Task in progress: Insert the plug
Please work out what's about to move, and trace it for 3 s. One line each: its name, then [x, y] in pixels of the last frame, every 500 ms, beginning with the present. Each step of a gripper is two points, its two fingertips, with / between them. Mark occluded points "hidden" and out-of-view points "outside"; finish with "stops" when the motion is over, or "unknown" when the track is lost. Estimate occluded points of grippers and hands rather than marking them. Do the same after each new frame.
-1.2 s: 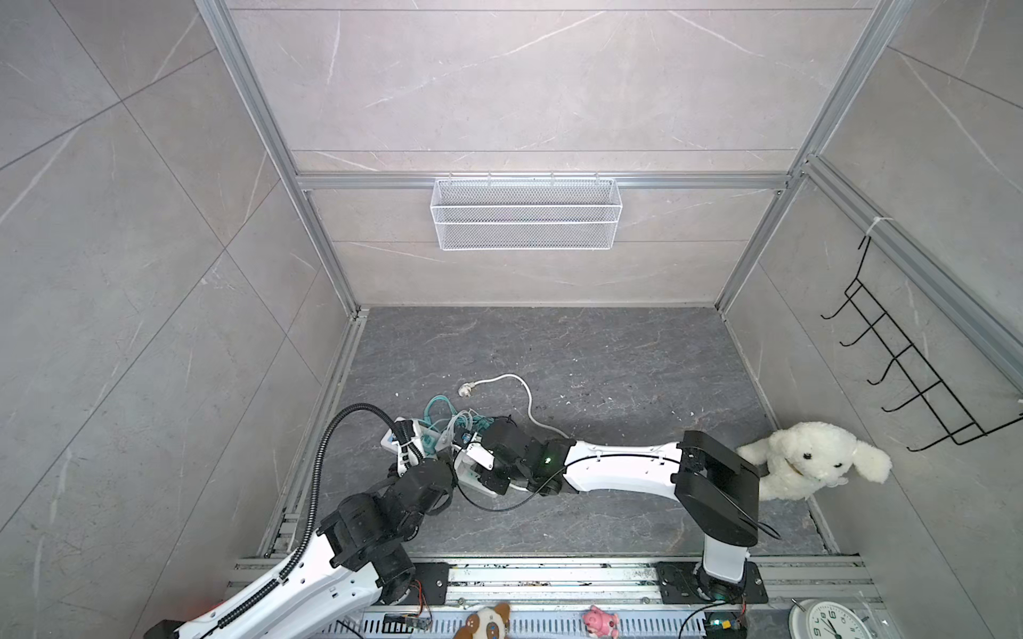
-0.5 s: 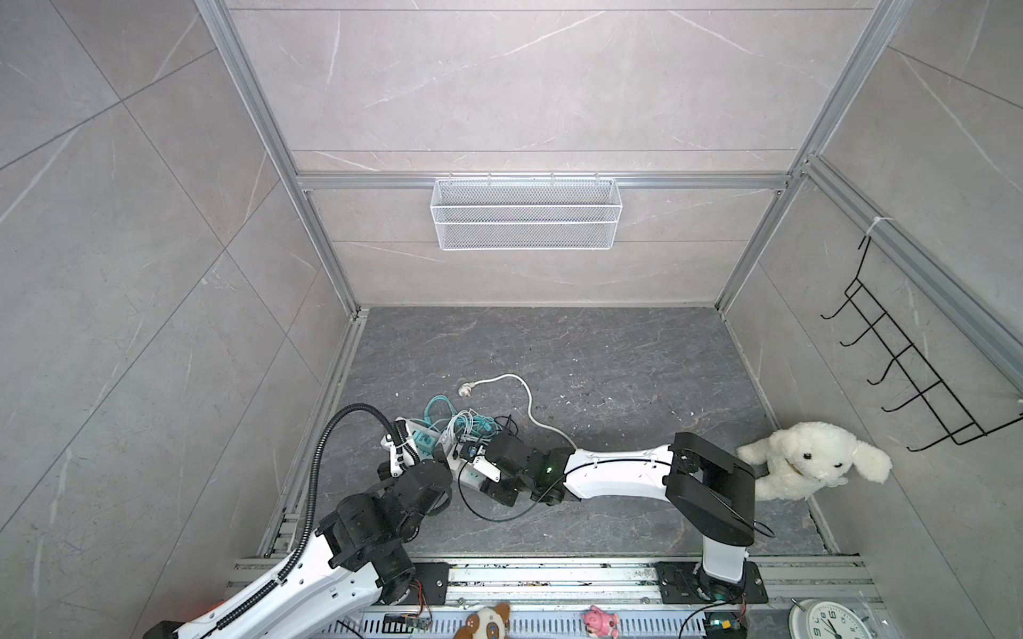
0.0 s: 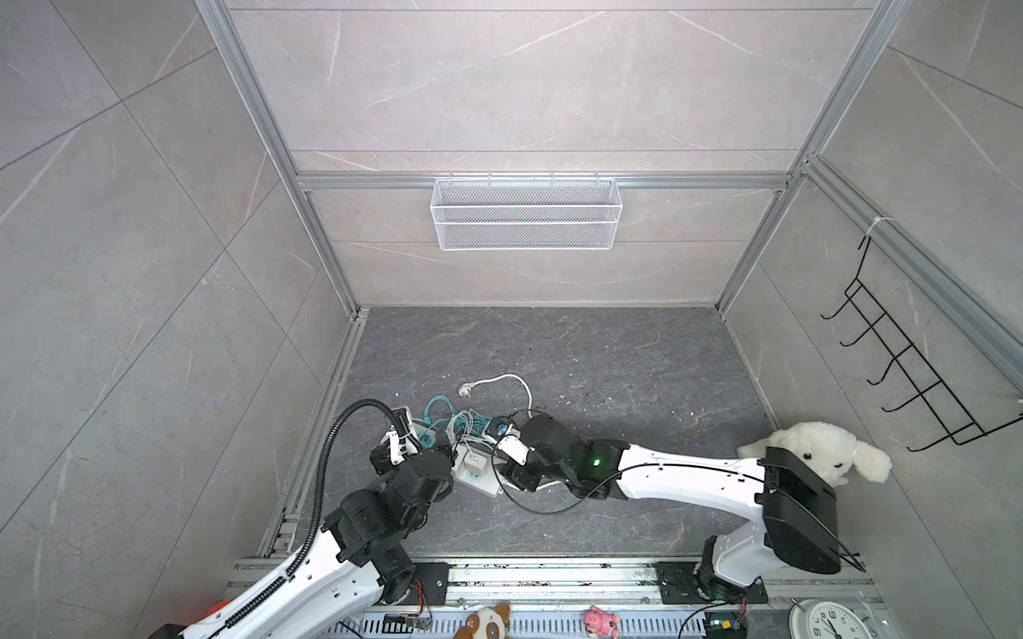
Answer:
robot's left gripper: [394, 439]/[438, 428] [382, 420]/[428, 409] [375, 412]/[417, 400] [371, 404]/[413, 394] [383, 391]/[424, 385] [387, 384]/[428, 379] [389, 381]/[429, 377]
robot's right gripper: [495, 467]/[508, 440] [551, 389]/[581, 375] [631, 355]/[676, 361] [662, 349]/[707, 360] [640, 369]/[682, 370] [647, 383]/[690, 385] [644, 390]/[684, 389]

